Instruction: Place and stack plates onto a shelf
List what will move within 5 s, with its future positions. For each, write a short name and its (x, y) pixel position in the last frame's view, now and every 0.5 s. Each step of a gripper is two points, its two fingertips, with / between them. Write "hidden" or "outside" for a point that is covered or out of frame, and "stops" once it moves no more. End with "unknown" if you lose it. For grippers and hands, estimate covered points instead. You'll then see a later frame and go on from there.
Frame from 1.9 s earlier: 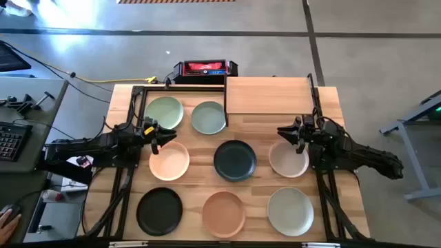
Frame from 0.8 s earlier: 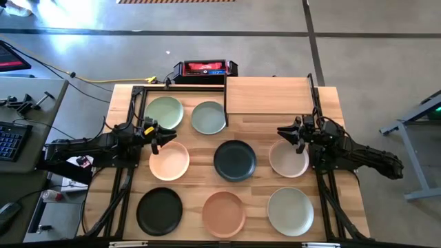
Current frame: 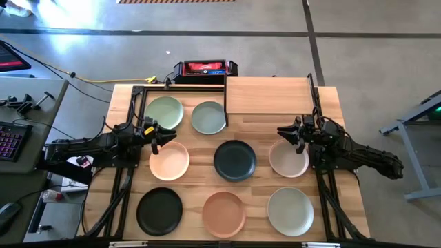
robot's left gripper: (176, 133)/(177, 136) (176, 132)/(177, 136) (176, 131)/(176, 134) (174, 124)/(174, 127) (169, 115)/(169, 117) (157, 98)/(157, 101) (156, 88)/(157, 92) (165, 99)/(167, 103) (166, 100)/(167, 104) (167, 103)/(169, 107) (167, 104)/(169, 108)
robot's right gripper: (277, 132)/(277, 129) (277, 132)/(277, 129) (277, 131)/(277, 128) (278, 131)/(277, 128) (280, 126)/(279, 123) (301, 113)/(300, 110) (294, 112)/(294, 109) (283, 129)/(284, 127) (277, 146)/(280, 145) (274, 160)/(277, 158) (273, 169)/(276, 166)

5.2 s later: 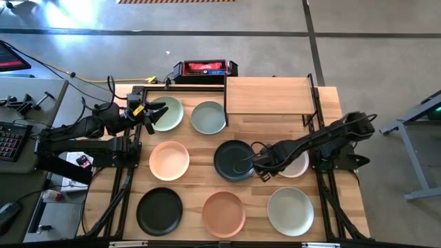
pale pink plate: (289, 158) (289, 158) (289, 158) (289, 158) (289, 161) (285, 164) (284, 158) (270, 144) (261, 124) (260, 99) (270, 87)
robot's right gripper: (273, 170)/(276, 168) (271, 171)/(274, 168) (272, 172)/(275, 169) (275, 171)/(275, 171) (275, 173)/(275, 173) (274, 173)/(274, 173) (274, 169)/(274, 169) (263, 162)/(263, 162) (256, 139)/(256, 139) (259, 113)/(259, 113) (274, 102)/(274, 102)

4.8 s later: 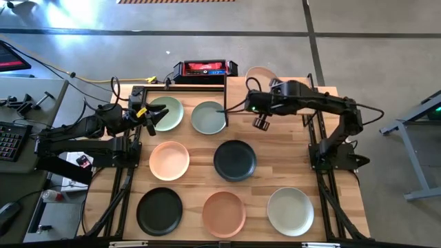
pale pink plate: (263, 86) (281, 90) (291, 93) stops
robot's left gripper: (167, 107)/(169, 110) (165, 103)/(168, 107) (165, 104)/(168, 107) (165, 104)/(168, 107) (165, 104)/(168, 107) (165, 104)/(168, 107) (166, 106)/(169, 109) (180, 120)/(182, 124) (185, 147)/(189, 148) (185, 159)/(190, 161) (184, 163)/(189, 165)
robot's right gripper: (263, 104)/(263, 104) (287, 104)/(287, 104) (291, 111)/(291, 111) (288, 110)/(288, 110) (290, 109)/(290, 109) (289, 110)/(290, 107) (285, 108)/(286, 104) (280, 97)/(282, 94) stops

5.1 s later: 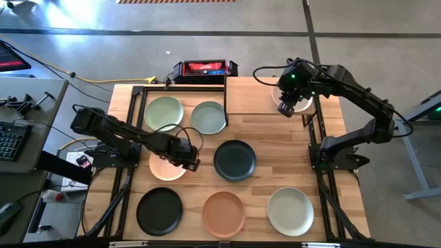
peach plate: (169, 161) (169, 161) (172, 158) (175, 156) (181, 151) (189, 137) (199, 121) (209, 103) (215, 100) (219, 106) (223, 112)
robot's left gripper: (184, 164)/(189, 166) (184, 167)/(189, 169) (186, 169)/(188, 169) (187, 172)/(187, 172) (189, 167)/(189, 167) (189, 157)/(189, 157) (195, 140)/(195, 140) (204, 123)/(204, 123) (205, 120)/(205, 120) (206, 123)/(206, 123) (210, 130)/(210, 130)
robot's right gripper: (280, 98)/(282, 95) (280, 98)/(282, 95) (280, 98)/(282, 95) (280, 98)/(282, 95) (279, 97)/(281, 94) (277, 97)/(281, 91) (268, 88)/(273, 83) (258, 79)/(262, 74) (252, 64)/(257, 58) (250, 88)/(254, 83) (245, 103)/(249, 98)

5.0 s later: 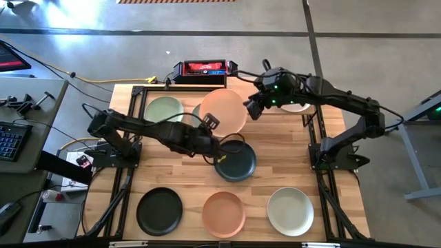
peach plate: (223, 112) (223, 111) (224, 109) (225, 107) (228, 108) (244, 101) (278, 87) (292, 96) (294, 90) (298, 86) (297, 86)
robot's left gripper: (210, 130)/(210, 130) (210, 124)/(210, 124) (212, 122)/(212, 122) (212, 123)/(212, 123) (213, 121)/(211, 124) (211, 115)/(210, 121) (209, 110)/(210, 116) (208, 108)/(210, 114) (205, 99)/(206, 105) (192, 87)/(195, 92) (176, 79)/(180, 84)
robot's right gripper: (245, 103)/(249, 98) (246, 100)/(251, 96) (243, 102)/(246, 100) (245, 102)/(245, 102) (246, 103)/(246, 103) (261, 93)/(261, 93) (297, 84)/(297, 84) (311, 95)/(311, 95) (312, 94)/(313, 94) (315, 93)/(315, 93) (307, 96)/(307, 96)

